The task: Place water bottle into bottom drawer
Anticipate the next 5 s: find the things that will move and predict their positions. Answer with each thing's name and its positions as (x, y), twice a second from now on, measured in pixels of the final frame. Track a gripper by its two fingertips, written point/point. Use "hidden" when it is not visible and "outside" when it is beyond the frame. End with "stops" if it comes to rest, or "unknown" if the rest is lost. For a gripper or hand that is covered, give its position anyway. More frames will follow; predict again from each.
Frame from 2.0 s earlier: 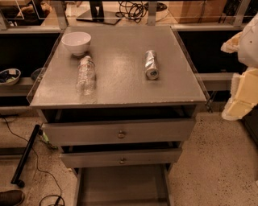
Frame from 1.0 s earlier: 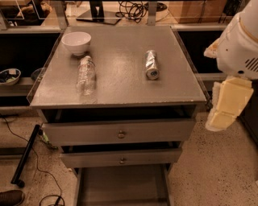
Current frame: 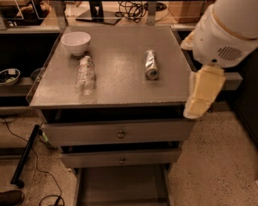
robot gripper: (190, 116)/(182, 46) (181, 115)/(172, 50) (171, 114)/(161, 53) (159, 102)/(147, 42) (143, 94)/(130, 33) (131, 89)/(117, 32) (119, 86)/(104, 37) (118, 89)/(104, 43) (117, 91)/(104, 47) (118, 92)/(106, 50) (118, 93)/(107, 53)

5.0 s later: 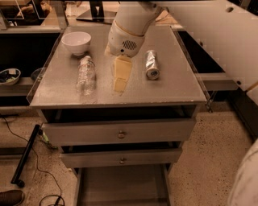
robot gripper: (118, 93)/(107, 53) (124, 98)/(119, 57) (133, 103)/(133, 60) (136, 105)/(142, 59) (131, 103)/(139, 57) (118, 97)/(129, 51) (112, 95)/(125, 49) (93, 88)/(113, 43) (90, 88)/(115, 43) (93, 92)/(122, 46) (96, 97)/(128, 49)

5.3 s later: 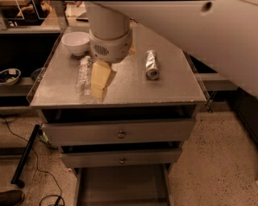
robot gripper: (98, 100)/(133, 51) (81, 91)/(117, 44) (80, 90)/(113, 43) (85, 91)/(113, 46) (89, 93)/(110, 49) (89, 90)/(108, 48) (90, 85)/(108, 46) (89, 81)/(106, 44) (86, 79)/(103, 45) (83, 78)/(100, 46) (82, 80)/(100, 49)

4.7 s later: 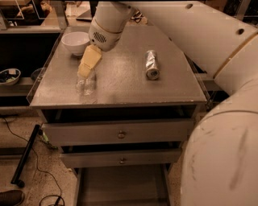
clear plastic water bottle: (86, 76) (86, 76) (86, 76) (86, 76) (86, 76) (86, 76) (86, 76) (86, 76) (86, 76) (82, 77) (80, 76)
robot gripper: (82, 78)/(99, 46) (82, 81)/(100, 50) (79, 84)/(99, 55) (76, 85)/(96, 58) (75, 87)/(97, 60) (73, 90)/(95, 63) (74, 90)/(95, 64) (74, 91)/(94, 69) (74, 93)/(93, 74) (76, 92)/(88, 80) (76, 91)/(85, 82)

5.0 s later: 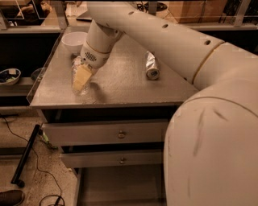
clear plastic water bottle: (80, 76) (79, 76) (77, 76) (78, 75) (82, 71) (90, 67) (100, 66) (106, 71) (109, 74) (111, 79) (116, 91)
robot gripper: (76, 91)/(85, 82) (76, 91)/(84, 82) (75, 92)/(81, 84) (78, 90)/(82, 82) (85, 86)/(88, 78) (94, 84)/(97, 75) (108, 85)/(109, 75) (116, 91)/(118, 79) (121, 94)/(123, 80) (124, 100)/(128, 81) (130, 113)/(135, 92)

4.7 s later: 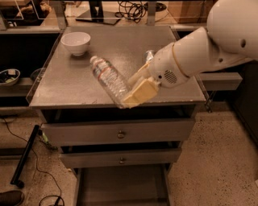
clear plastic water bottle: (112, 82) (119, 95) (129, 106) (127, 112) (124, 113) (122, 114) (125, 124) (129, 137) (130, 147) (129, 156) (127, 167)
robot gripper: (125, 103)/(130, 83) (133, 117)/(138, 96) (144, 129)/(147, 113) (143, 134)/(146, 119) (141, 135)/(144, 121) (139, 135)/(142, 121) (143, 147)/(145, 133) (146, 163)/(149, 147) (146, 173)/(149, 158) (145, 181)/(147, 166) (143, 190)/(145, 176)

